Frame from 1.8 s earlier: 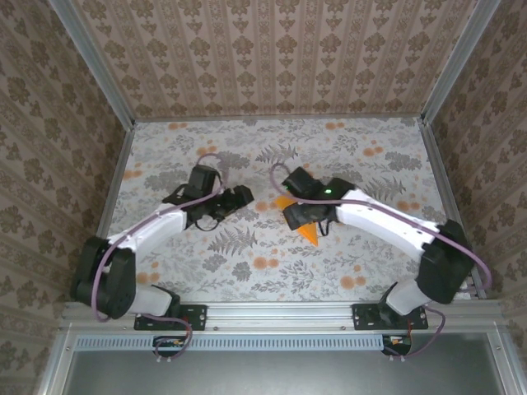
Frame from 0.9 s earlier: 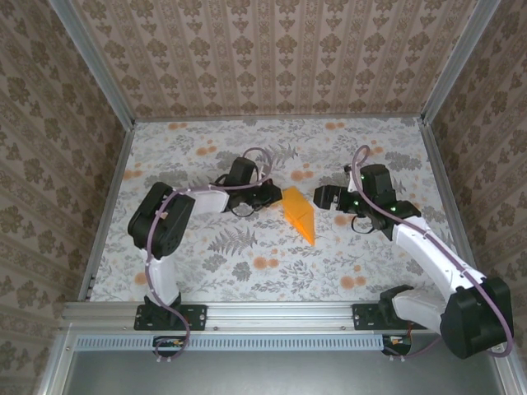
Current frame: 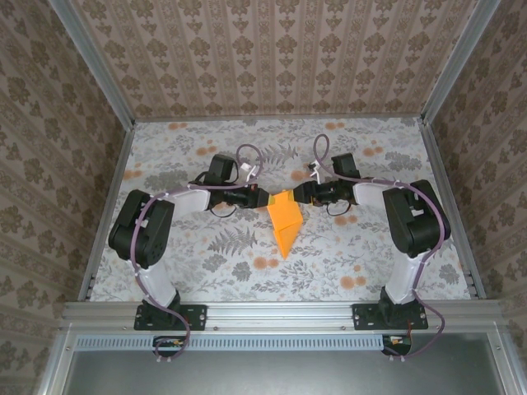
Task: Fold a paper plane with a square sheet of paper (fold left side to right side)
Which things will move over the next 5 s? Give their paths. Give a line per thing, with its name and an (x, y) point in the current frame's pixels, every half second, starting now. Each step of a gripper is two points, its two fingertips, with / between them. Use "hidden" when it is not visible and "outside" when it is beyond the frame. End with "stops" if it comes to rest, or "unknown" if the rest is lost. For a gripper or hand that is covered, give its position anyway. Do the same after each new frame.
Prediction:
orange folded paper: (285, 220) (288, 220) (292, 219) (292, 219) (291, 220) (288, 220) (287, 219) (291, 216) (295, 213) (294, 210) (293, 207)
robot's left gripper: (273, 202)/(273, 202) (271, 205)/(274, 205) (261, 194)/(274, 198) (284, 231)/(299, 243) (284, 230)/(298, 243) (286, 238)/(289, 240) (289, 237)/(289, 237) (291, 240)/(292, 241) (293, 232)/(294, 232) (293, 227)/(294, 227) (292, 223)/(292, 223)
robot's right gripper: (289, 197)/(296, 199) (293, 200)/(293, 200) (303, 202)/(303, 203) (304, 201)/(304, 201) (304, 201)/(304, 201) (304, 203)/(304, 203) (309, 187)/(318, 192) (322, 196)/(334, 202) (321, 209)/(333, 214) (313, 210)/(324, 216) (300, 209)/(311, 214)

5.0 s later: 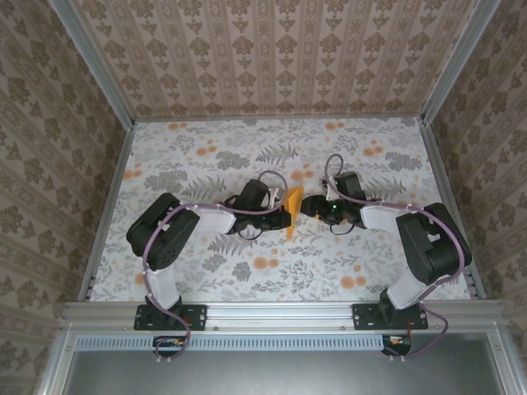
robot's left gripper: (292, 223)/(292, 223) (292, 220)/(292, 220) (291, 224)/(291, 224) (290, 224)/(293, 223) (281, 216)/(289, 212) (282, 211)/(289, 207) (285, 206)/(285, 206) stops
robot's right gripper: (300, 209)/(311, 214) (293, 206)/(303, 211) (292, 204)/(301, 208) (292, 204)/(301, 208) (292, 204)/(301, 208) (292, 204)/(301, 208) (291, 202)/(302, 207) (289, 186)/(302, 193) stops

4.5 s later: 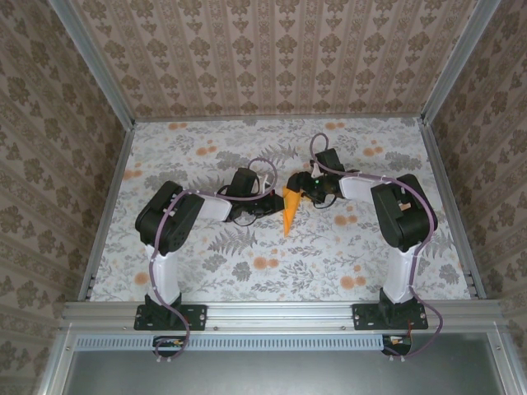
robot's left gripper: (286, 206)/(286, 206) (286, 205)/(286, 205) (284, 206)/(285, 206) (284, 207)/(284, 207) (284, 207)/(284, 207) (284, 207)/(284, 207) (285, 207)/(285, 207) (279, 206)/(283, 204) (288, 214)/(290, 213) (289, 222)/(292, 221) (286, 225)/(289, 224)
robot's right gripper: (288, 188)/(301, 195) (286, 189)/(300, 196) (286, 189)/(300, 196) (286, 189)/(300, 195) (293, 189)/(300, 193) (292, 194)/(296, 196) (296, 199)/(299, 200) stops

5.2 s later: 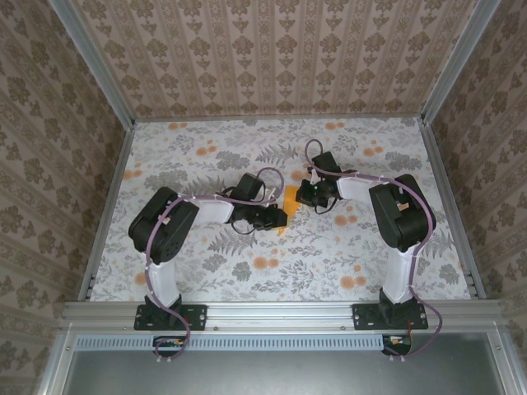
robot's right gripper: (297, 201)/(298, 201) (297, 201)/(298, 202) (298, 199)/(298, 199) (290, 212)/(290, 212) (288, 214)/(288, 214) (289, 212)/(289, 212) (292, 207)/(292, 207) (301, 194)/(301, 194) (310, 181)/(310, 181) (313, 179)/(313, 179) (292, 203)/(292, 203)

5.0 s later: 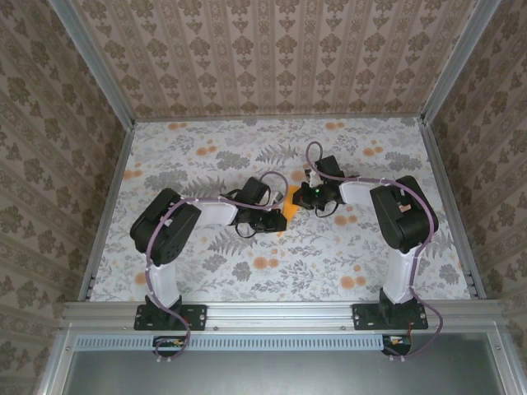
robot's left gripper: (284, 229)/(286, 229) (284, 228)/(287, 228) (282, 235)/(285, 234) (282, 236)/(284, 236) (277, 241)/(278, 241) (289, 224)/(291, 223) (285, 232)/(287, 232) (276, 237)/(278, 237) (247, 203)/(258, 200) (236, 209)/(248, 207) (230, 209)/(244, 206)
robot's right gripper: (292, 203)/(293, 203) (294, 205)/(294, 205) (294, 205)/(294, 205) (294, 205)/(294, 205) (294, 205)/(294, 205) (294, 205)/(294, 205) (294, 205)/(294, 205) (294, 198)/(297, 200) (297, 190)/(313, 194) (292, 207)/(298, 209) (296, 204)/(296, 204)

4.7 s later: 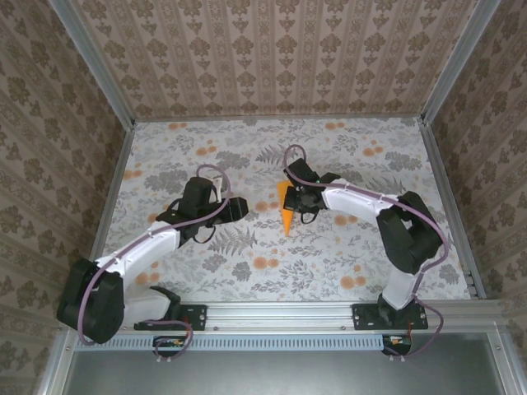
orange folded paper: (287, 203) (295, 211) (301, 217) (301, 218) (302, 210) (306, 190) (307, 183) stops
robot's left gripper: (233, 209)/(246, 206) (229, 210)/(242, 208) (221, 207)/(240, 203) (215, 205)/(234, 201) (212, 207)/(231, 202) (211, 199)/(231, 195) (210, 199)/(232, 197) (210, 196)/(232, 193) (179, 189)/(204, 182) (152, 205)/(182, 200) (156, 200)/(184, 197)
robot's right gripper: (293, 205)/(294, 206) (308, 222)/(311, 223) (304, 215)/(317, 216) (293, 230)/(306, 229) (298, 230)/(301, 230) (304, 197)/(304, 197) (306, 194)/(309, 194) (304, 194)/(315, 194) (327, 183)/(358, 183) (358, 193)/(388, 197) (354, 186)/(382, 186)

